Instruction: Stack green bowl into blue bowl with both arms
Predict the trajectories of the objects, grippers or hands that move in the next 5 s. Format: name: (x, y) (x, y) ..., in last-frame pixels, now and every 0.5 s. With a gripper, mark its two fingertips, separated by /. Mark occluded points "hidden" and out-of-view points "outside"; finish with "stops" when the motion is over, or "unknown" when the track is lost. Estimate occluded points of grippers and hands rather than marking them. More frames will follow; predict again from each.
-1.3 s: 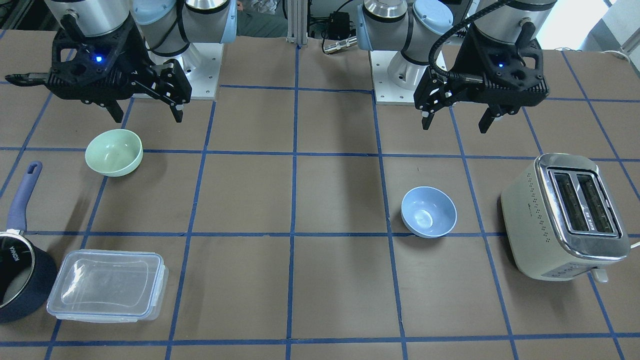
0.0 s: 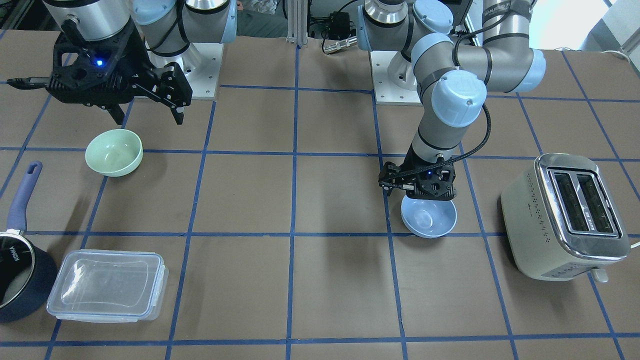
blue bowl: (429, 212) (415, 212) (402, 213) (388, 213) (336, 211) (309, 210) (305, 211) stops
robot's left gripper: (426, 194)/(389, 192) (422, 209)/(390, 208) (406, 213)/(401, 213) (368, 213)/(365, 213) (296, 206)/(294, 206) (284, 208)/(276, 208) (325, 205)/(287, 207) (410, 191)/(365, 189) (443, 158)/(395, 151) (460, 146)/(410, 140) (467, 145)/(416, 141)
robot's right gripper: (179, 121)/(125, 121) (179, 121)/(125, 121) (179, 121)/(126, 121) (178, 122)/(125, 121) (176, 123)/(123, 122) (165, 126)/(111, 125) (121, 143)/(72, 142) (97, 151)/(59, 145) (114, 162)/(83, 157) (112, 160)/(89, 157) (101, 160)/(97, 159)

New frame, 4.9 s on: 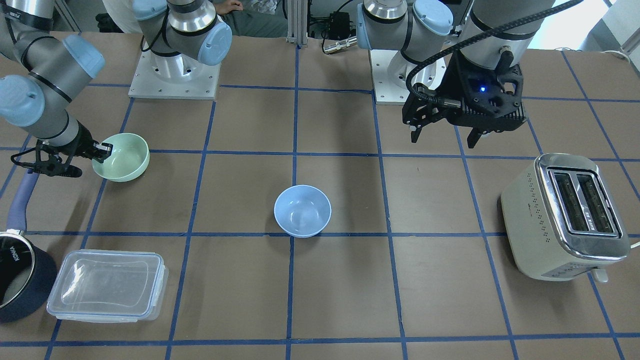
green bowl: (121, 157) (116, 167) (180, 183) (253, 201) (276, 207) (297, 212) stops
robot's left gripper: (466, 144)/(415, 139) (470, 146)/(418, 141) (474, 150)/(421, 146) (472, 150)/(420, 146) (472, 149)/(420, 144) (477, 149)/(424, 145) (480, 147)/(427, 144) (482, 147)/(428, 144) (476, 142)/(423, 139) (473, 137)/(421, 134) (475, 134)/(424, 133)
robot's right gripper: (103, 159)/(98, 159) (94, 166)/(92, 166) (134, 183)/(132, 183) (226, 197)/(225, 196) (271, 208)/(269, 207) (281, 208)/(274, 207) (285, 210)/(256, 207) (243, 196)/(207, 190) (188, 148)/(145, 146) (179, 107)/(139, 106) (184, 106)/(135, 105)

